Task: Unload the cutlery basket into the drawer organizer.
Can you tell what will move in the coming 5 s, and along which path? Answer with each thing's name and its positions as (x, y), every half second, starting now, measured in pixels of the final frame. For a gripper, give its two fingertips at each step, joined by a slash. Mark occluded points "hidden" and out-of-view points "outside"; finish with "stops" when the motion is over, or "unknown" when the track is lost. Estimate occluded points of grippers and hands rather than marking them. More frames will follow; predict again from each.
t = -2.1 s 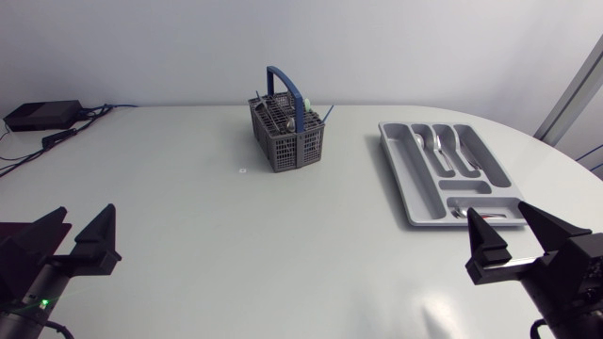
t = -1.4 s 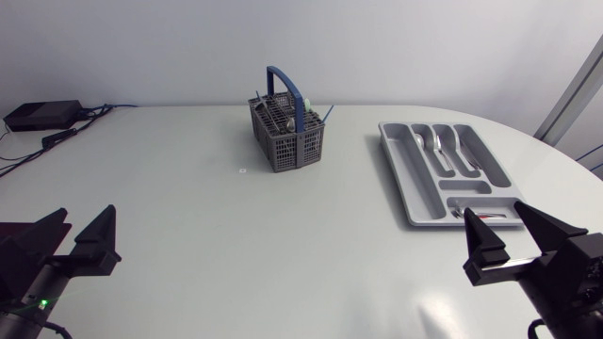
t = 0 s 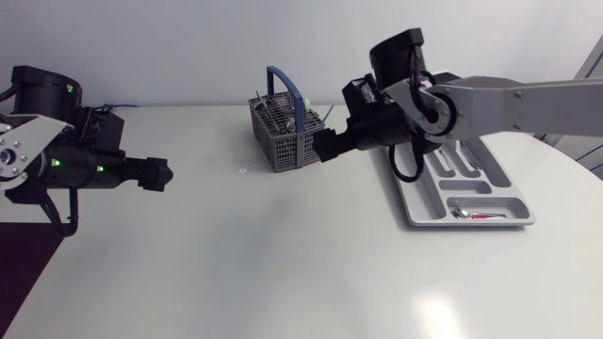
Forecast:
grey cutlery basket with blue handle: (287, 130) (287, 130) (286, 131) (292, 152) (306, 187) (311, 201) (311, 201) (309, 199) (297, 197) (285, 197) (285, 201)
steel table knife: hidden hidden hidden hidden (323, 229) (323, 229) (323, 229) (327, 227) (332, 219) (331, 214) (329, 219)
steel spoon: (266, 122) (266, 122) (264, 124) (271, 149) (285, 191) (291, 207) (291, 207) (292, 207) (292, 206) (290, 205) (288, 210)
robot's left gripper: (137, 178)/(176, 183) (142, 163)/(179, 168) (144, 162)/(180, 167) (145, 161)/(180, 167) (171, 166)/(203, 175) (210, 157)/(228, 163) (249, 167)/(258, 171) (249, 176)/(258, 180) (239, 188)/(248, 193) (216, 201)/(225, 205) (214, 203)/(223, 208)
robot's right gripper: (312, 149)/(347, 138) (287, 122)/(318, 113) (290, 113)/(300, 110) (305, 136)/(310, 134) (333, 187)/(352, 171) (385, 215)/(400, 201) (374, 226)/(375, 225) (360, 214)/(360, 214) (353, 200)/(353, 200) (330, 178)/(330, 178) (326, 165)/(326, 165)

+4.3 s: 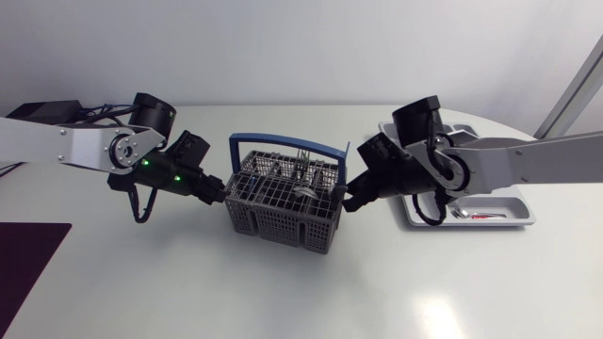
grey cutlery basket with blue handle: (285, 196) (285, 200) (284, 203) (284, 207) (284, 207) (286, 208) (284, 199) (276, 189) stops
steel table knife: (332, 212) (330, 217) (328, 222) (326, 227) (326, 227) (330, 227) (334, 214) (325, 198) stops
steel spoon: (290, 203) (289, 208) (288, 213) (286, 218) (286, 218) (289, 218) (293, 207) (285, 195) stops
robot's left gripper: (225, 196)/(234, 201) (214, 204)/(223, 209) (215, 197)/(224, 202) (220, 186)/(229, 191) (221, 185)/(230, 191) (225, 187)/(233, 193) (224, 186)/(232, 192) (221, 181)/(230, 187) (205, 180)/(214, 185) (200, 179)/(210, 186) (212, 182)/(221, 190)
robot's right gripper: (340, 190)/(340, 190) (325, 164)/(325, 164) (330, 177)/(339, 171) (344, 199)/(369, 177) (353, 200)/(379, 176) (352, 221)/(355, 217) (339, 211)/(339, 210) (327, 193)/(327, 193) (338, 195)/(352, 181) (347, 211)/(370, 185) (325, 205)/(343, 178)

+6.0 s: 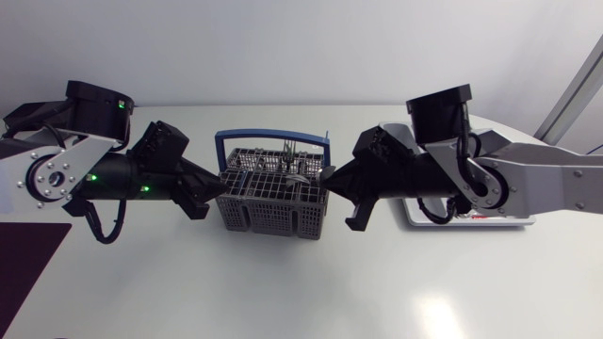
steel table knife: (322, 194) (321, 184) (323, 168) (329, 153) (331, 152) (333, 151) (335, 148) (341, 143) (363, 123) (449, 111) (494, 131)
robot's left gripper: (221, 187)/(229, 196) (221, 187)/(229, 196) (221, 187)/(229, 196) (224, 191)/(233, 200) (228, 195)/(237, 205) (230, 196)/(238, 205) (244, 203)/(252, 214) (274, 228)/(282, 240) (280, 225)/(288, 236) (279, 219)/(288, 230) (279, 217)/(287, 228)
robot's right gripper: (322, 187)/(325, 182) (316, 182)/(317, 181) (321, 163)/(321, 162) (324, 138)/(324, 138) (330, 136)/(330, 136) (334, 140)/(334, 140) (334, 137)/(334, 137) (340, 133)/(340, 133) (361, 114)/(361, 114) (446, 102)/(446, 102) (493, 120)/(493, 120)

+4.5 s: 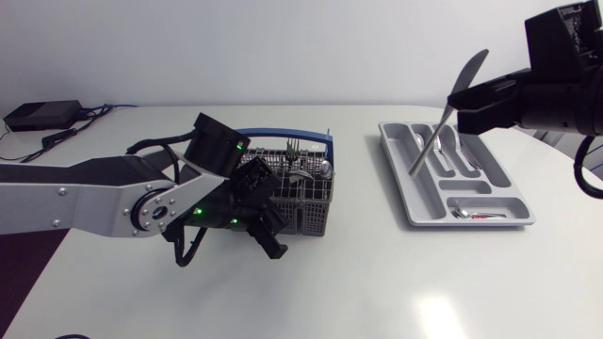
steel table knife: (449, 111) (494, 131) (508, 129) (514, 132) (500, 137) (488, 139) (482, 150) hidden hidden hidden hidden
robot's left gripper: (279, 219)/(288, 230) (279, 217)/(287, 228) (277, 221)/(285, 233) (274, 222)/(283, 234) (274, 225)/(282, 237) (274, 225)/(282, 237) (274, 225)/(282, 237) (274, 225)/(282, 237) (273, 215)/(281, 228) (277, 198)/(285, 212) (296, 196)/(301, 213)
robot's right gripper: (446, 102)/(446, 102) (493, 120)/(493, 120) (508, 118)/(508, 118) (514, 121)/(514, 121) (498, 133)/(498, 133) (485, 129)/(485, 129) (479, 136)/(480, 136) (468, 147)/(490, 145) (434, 126)/(460, 119) (400, 167)/(424, 150) (386, 206)/(407, 181)

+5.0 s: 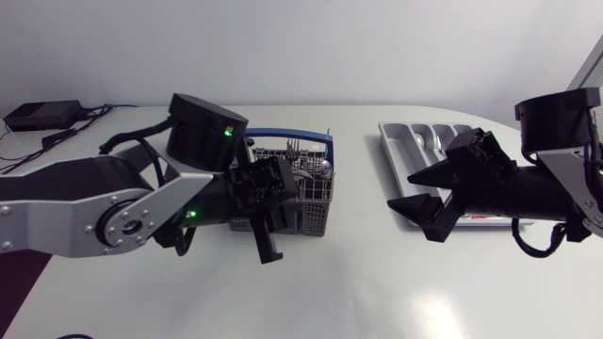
robot's left gripper: (296, 196)/(301, 213) (295, 177)/(299, 198) (294, 165)/(298, 187) (300, 175)/(301, 186) (299, 168)/(300, 172) (279, 160)/(280, 162) (281, 175)/(284, 181) (287, 178)/(292, 189) (296, 175)/(301, 193) (303, 174)/(304, 178) (298, 166)/(298, 167)
robot's right gripper: (386, 206)/(407, 181) (380, 218)/(401, 191) (376, 226)/(396, 198) (375, 229)/(395, 200) (374, 229)/(394, 201) (368, 232)/(388, 203) (363, 233)/(383, 204) (362, 234)/(382, 205) (362, 234)/(383, 205) (363, 238)/(382, 209) (363, 241)/(383, 212)

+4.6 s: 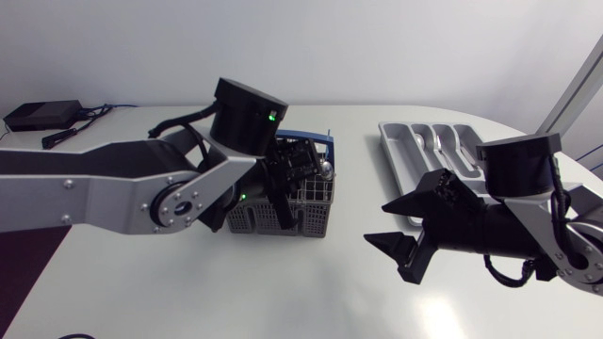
grey cutlery basket with blue handle: (278, 187) (279, 193) (281, 199) (285, 205) (298, 215) (307, 224) (313, 231) (311, 230) stops
steel spoon: hidden hidden hidden hidden (305, 203) hidden hidden hidden (339, 217) (343, 219) (334, 222)
robot's left gripper: (300, 171)/(300, 173) (296, 165)/(297, 165) (295, 172)/(295, 173) (300, 177)/(300, 178) (313, 191)/(314, 192) (333, 213)/(333, 213) (353, 224)/(353, 225) (357, 211)/(357, 212) (361, 203)/(361, 204) (366, 209)/(366, 210) (364, 204)/(364, 205)
robot's right gripper: (363, 240)/(383, 210) (363, 243)/(383, 213) (364, 245)/(384, 216) (362, 245)/(382, 215) (352, 254)/(372, 225) (348, 249)/(369, 223) stops

